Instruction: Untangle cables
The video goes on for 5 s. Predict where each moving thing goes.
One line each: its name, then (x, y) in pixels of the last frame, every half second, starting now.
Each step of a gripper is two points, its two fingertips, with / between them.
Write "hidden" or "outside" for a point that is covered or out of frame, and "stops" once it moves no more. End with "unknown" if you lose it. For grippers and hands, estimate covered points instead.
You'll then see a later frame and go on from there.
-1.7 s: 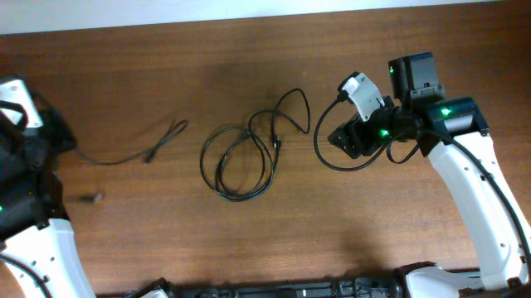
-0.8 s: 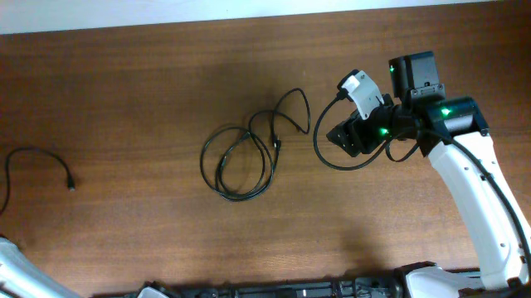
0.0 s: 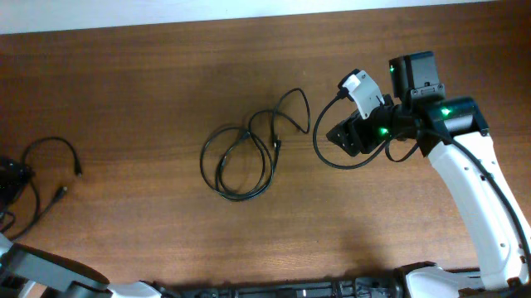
coiled black cable: (239, 163) (239, 163) (239, 163) (239, 163) (239, 163) (238, 157) (229, 95) (183, 73) (130, 67) (71, 81) (56, 96)
thin black cable: (275, 128) (275, 128) (275, 128) (275, 128) (274, 128) (273, 127) (267, 102) (263, 101) stops
robot's left gripper: (7, 204)/(31, 167) (9, 174)/(39, 143) (150, 112)/(185, 125) (215, 109)/(231, 141) (220, 118)/(230, 141) (227, 128)/(227, 128) (204, 32)/(204, 32) outside outside outside (13, 120)/(53, 104)
robot's right gripper: (329, 136)/(351, 118) (329, 135)/(351, 117) (330, 139)/(352, 123) (329, 144)/(351, 129) (329, 148)/(351, 133) (333, 149)/(349, 139) stops

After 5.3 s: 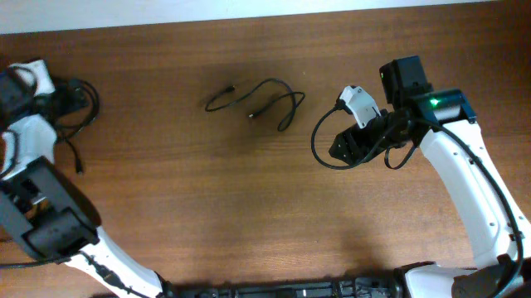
thin black cable: (261, 101) (261, 101) (261, 101) (266, 98) (210, 13) (70, 61) (21, 79) (16, 131) stops
robot's left gripper: (45, 101)/(82, 89) (208, 79)/(233, 101) (243, 113)/(251, 132) (235, 105)/(235, 105) (177, 10)/(177, 10) (35, 32)/(35, 32) outside outside (52, 87)/(94, 75) (154, 77)/(195, 79) (163, 76)/(204, 80)
robot's right gripper: (332, 152)/(351, 140) (331, 153)/(352, 139) (331, 152)/(352, 138) (331, 152)/(352, 138) (331, 152)/(352, 138) (331, 152)/(352, 138) (331, 150)/(351, 136) (331, 150)/(351, 136) (340, 126)/(365, 113) (355, 97)/(401, 89) (356, 97)/(401, 89)

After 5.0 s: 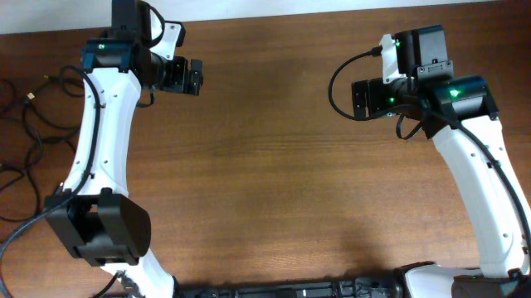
robot's left gripper: (163, 76)/(204, 80) (163, 76)/(204, 80) (156, 46)/(199, 53) (142, 35)/(200, 51) (140, 127)/(190, 132) (139, 152)/(185, 150) (140, 186)/(179, 174) (131, 180)/(176, 172) (118, 184)/(163, 173) (128, 180)/(173, 174) (130, 179)/(176, 175)

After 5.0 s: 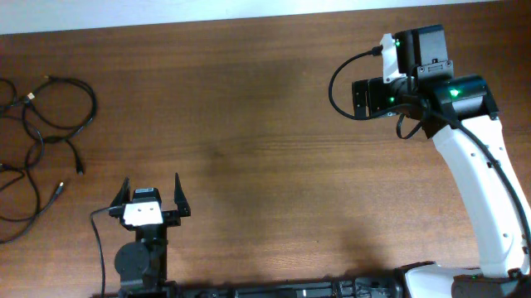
robot's right gripper: (356, 96)/(402, 89) (356, 96)/(402, 89) (356, 96)/(402, 89) (344, 74)/(389, 66) (352, 96)/(397, 86) (360, 129)/(406, 118) (363, 149)/(407, 139) (364, 164)/(407, 157) (374, 161)/(418, 157) stops

